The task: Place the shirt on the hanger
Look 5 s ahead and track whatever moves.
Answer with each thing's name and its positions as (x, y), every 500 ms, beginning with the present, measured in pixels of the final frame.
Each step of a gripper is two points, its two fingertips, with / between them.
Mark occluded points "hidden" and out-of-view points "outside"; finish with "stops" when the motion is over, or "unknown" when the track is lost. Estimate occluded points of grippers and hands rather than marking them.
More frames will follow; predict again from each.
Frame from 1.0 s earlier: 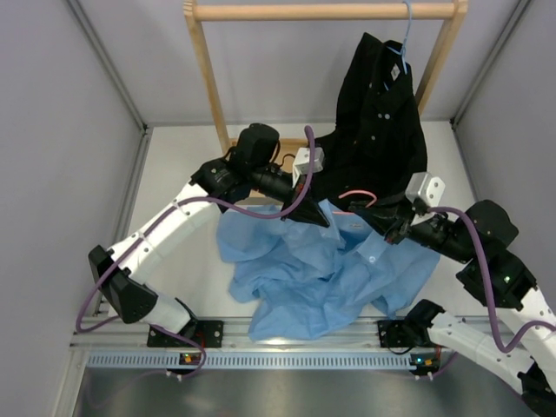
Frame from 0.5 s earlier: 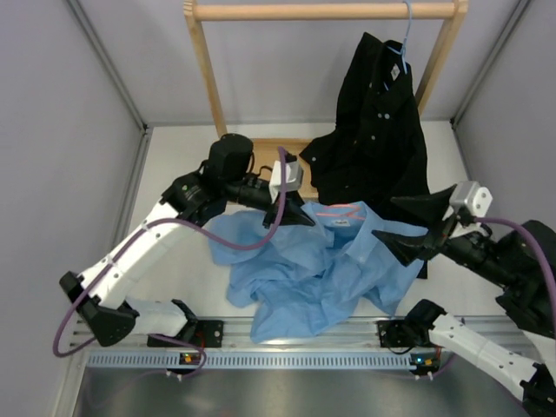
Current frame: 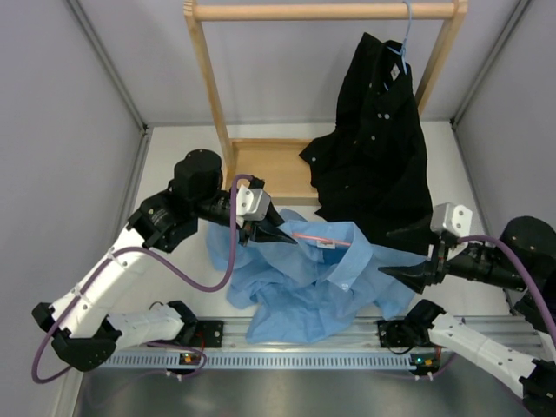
light blue shirt: (313, 275) (319, 275) (329, 256) (335, 203) (338, 166) (328, 175) (315, 163) (308, 159) (309, 167) stops
pink hanger: (323, 243) (330, 234) (351, 196) (361, 107) (367, 58) (350, 67) (331, 52) (318, 47) (319, 62) stops
robot's left gripper: (298, 238)/(298, 239) (306, 232)/(305, 233) (299, 163)/(306, 201) (186, 132)/(226, 143) (168, 178)/(207, 185) (176, 199)/(212, 204) (171, 199)/(208, 202) (169, 200)/(205, 203) (168, 202)/(204, 205) (165, 201)/(201, 202) (152, 205)/(187, 198)
robot's right gripper: (379, 266)/(386, 237) (365, 252)/(365, 249) (383, 228)/(383, 228) (388, 151)/(388, 151) (384, 87)/(384, 87) (355, 133)/(355, 133) (338, 87)/(338, 87) (317, 79)/(317, 79) (317, 99)/(317, 99) (303, 105)/(336, 106) (367, 127)/(408, 124)

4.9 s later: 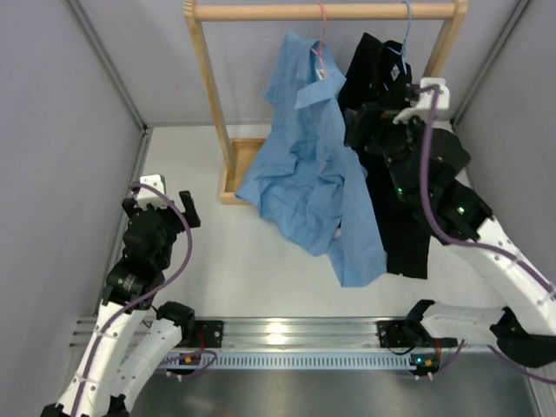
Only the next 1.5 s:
robot's left gripper: (156, 203)/(191, 198) (147, 216)/(181, 205) (154, 219)/(186, 210) (161, 219)/(193, 212)
robot's right gripper: (348, 112)/(390, 110) (421, 198)/(461, 198) (418, 215)/(457, 217) (420, 214)/(459, 218)

